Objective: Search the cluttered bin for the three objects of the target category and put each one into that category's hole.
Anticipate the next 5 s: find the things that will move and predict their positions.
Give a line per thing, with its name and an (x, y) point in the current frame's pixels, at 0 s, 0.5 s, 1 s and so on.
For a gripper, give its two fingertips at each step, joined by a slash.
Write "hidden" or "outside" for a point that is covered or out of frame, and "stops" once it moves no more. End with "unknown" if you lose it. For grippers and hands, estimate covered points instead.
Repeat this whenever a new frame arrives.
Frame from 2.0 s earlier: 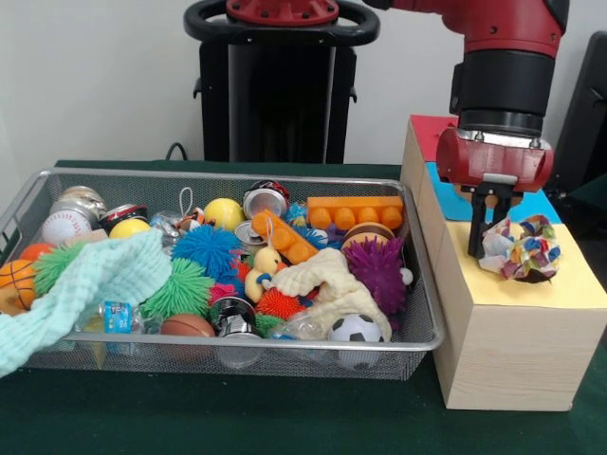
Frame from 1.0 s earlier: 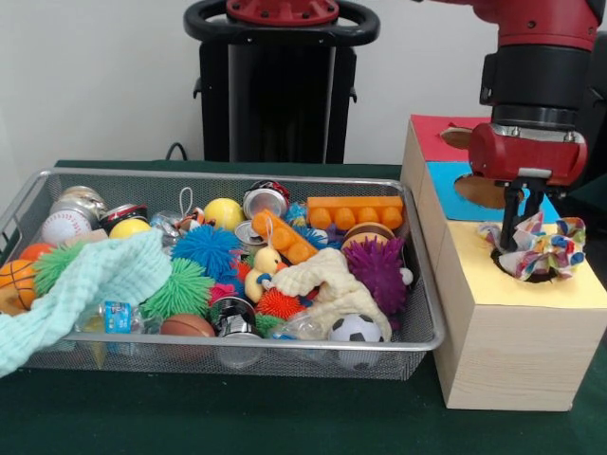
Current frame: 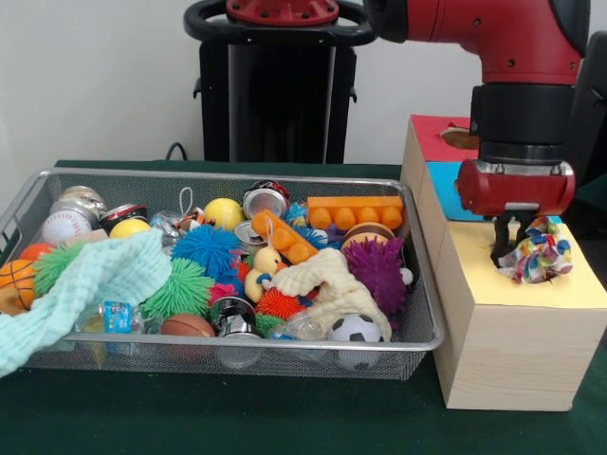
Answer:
gripper: (498, 282)/(498, 282) (501, 303)/(501, 303) (501, 293)/(501, 293) (496, 291)/(494, 291) (497, 288)/(487, 288) (496, 286)/(486, 286) (499, 277)/(489, 277) (499, 275)/(490, 275) (505, 260)/(495, 260) (500, 234)/(486, 233) (501, 222)/(469, 220)

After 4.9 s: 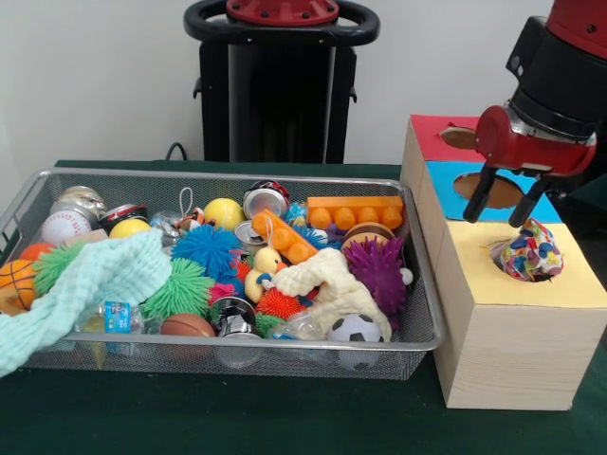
multicoloured patterned cloth: (528, 252) (528, 252) (528, 252) (528, 252) (528, 252) (528, 252) (528, 252) (527, 254) (526, 257) (521, 274) hidden
gripper: (501, 222)/(469, 220) (496, 203)/(463, 199) (509, 141)/(474, 136) (506, 113)/(506, 113) (515, 144)/(515, 144) (554, 192)/(554, 192) (565, 217)/(565, 217) (542, 232)/(542, 232) (535, 237)/(535, 237) (520, 263)/(520, 263) (523, 267)/(523, 267)

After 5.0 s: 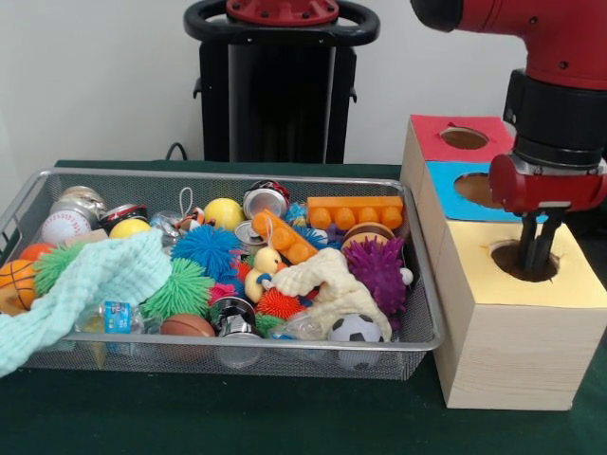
gripper: (518, 270)/(518, 270) (535, 247)/(535, 247) (533, 191)/(533, 191) (491, 137)/(491, 137) (344, 121)/(344, 121) (251, 154)/(251, 154) (268, 171)/(268, 171) (247, 184)/(247, 184) (186, 164)/(186, 164) (150, 153)/(150, 153) (178, 161)/(121, 158)

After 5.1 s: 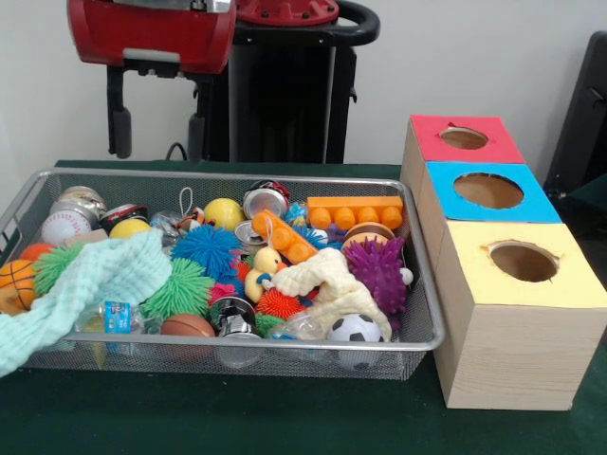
gripper: (178, 162)/(121, 159) (153, 192)/(98, 192) (146, 232)/(93, 236) (138, 252)/(86, 255) (150, 285)/(96, 287) (180, 326)/(133, 330) (165, 310)/(116, 313) (90, 256)/(37, 252) (61, 232)/(11, 226) (64, 228)/(17, 223) (81, 214)/(36, 211)

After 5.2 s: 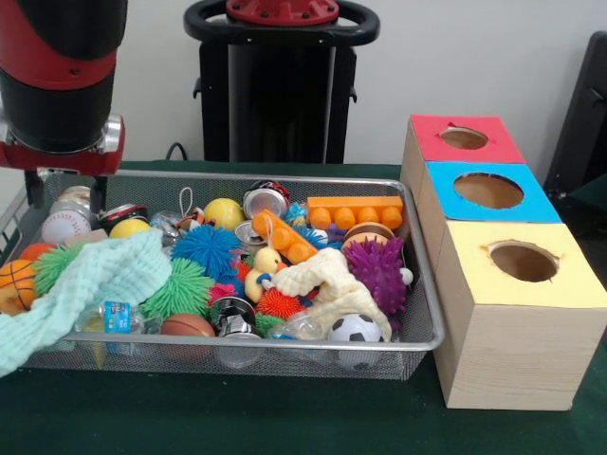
gripper: (81, 209)/(36, 207) (84, 234)/(38, 233) (92, 269)/(42, 269) (119, 255)/(72, 256) (145, 255)/(101, 258) (130, 257)/(84, 258) (111, 256)/(65, 256) (114, 267)/(68, 268) (82, 301)/(32, 300) (82, 299)/(34, 298) (107, 277)/(62, 278)

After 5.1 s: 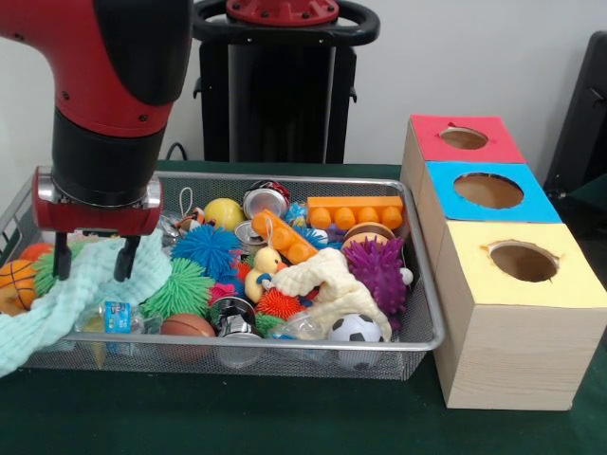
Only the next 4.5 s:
gripper: (104, 281)/(59, 281) (110, 266)/(66, 266) (88, 268)/(42, 266) (90, 271)/(46, 270) (96, 276)/(52, 276) (103, 293)/(61, 294) (84, 287)/(41, 287) (58, 284)/(14, 283) stops

